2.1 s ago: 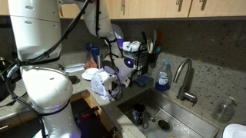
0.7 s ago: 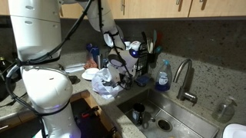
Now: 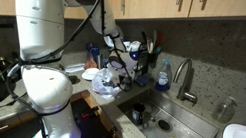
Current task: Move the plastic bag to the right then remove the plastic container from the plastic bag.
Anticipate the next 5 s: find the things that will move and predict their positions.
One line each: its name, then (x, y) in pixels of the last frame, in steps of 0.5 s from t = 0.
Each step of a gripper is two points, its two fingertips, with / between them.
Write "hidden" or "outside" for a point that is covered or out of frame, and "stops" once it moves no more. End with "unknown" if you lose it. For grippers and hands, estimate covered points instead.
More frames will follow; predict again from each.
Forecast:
black plastic container: (106, 83) (105, 83) hidden hidden hidden (107, 80) (108, 78) (108, 76) (108, 67) (107, 59) (101, 55)
gripper: (117, 86)/(114, 79) (115, 88)/(112, 81) (110, 90)/(108, 83) (109, 89)/(108, 87) (111, 84)/(111, 83) (111, 80)/(110, 79) (108, 79)/(108, 78) (111, 72)/(110, 71) (111, 58)/(110, 58) (110, 54)/(110, 54) (105, 48)/(104, 47)

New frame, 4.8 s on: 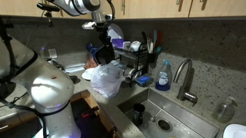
black plastic container: (105, 55) (95, 54) (88, 59) (81, 65) (75, 68) (72, 72) (71, 75) (71, 79) (72, 83) (73, 86) (73, 85)
gripper: (108, 50)/(107, 49) (100, 49)/(99, 48) (93, 57)/(93, 56) (87, 63)/(86, 61) (82, 66)/(81, 65) (79, 71)/(78, 70) (76, 77)/(75, 76) (77, 81)/(77, 79) (82, 85)/(82, 84) stops

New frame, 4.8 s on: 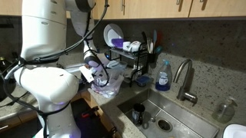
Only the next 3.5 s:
gripper: (82, 84)/(82, 83) (81, 83)/(80, 83) (80, 83)/(79, 82) (84, 85)/(81, 81) (92, 81)/(86, 74) (95, 74)/(89, 67) (96, 71)/(89, 64) (95, 70)/(89, 64)

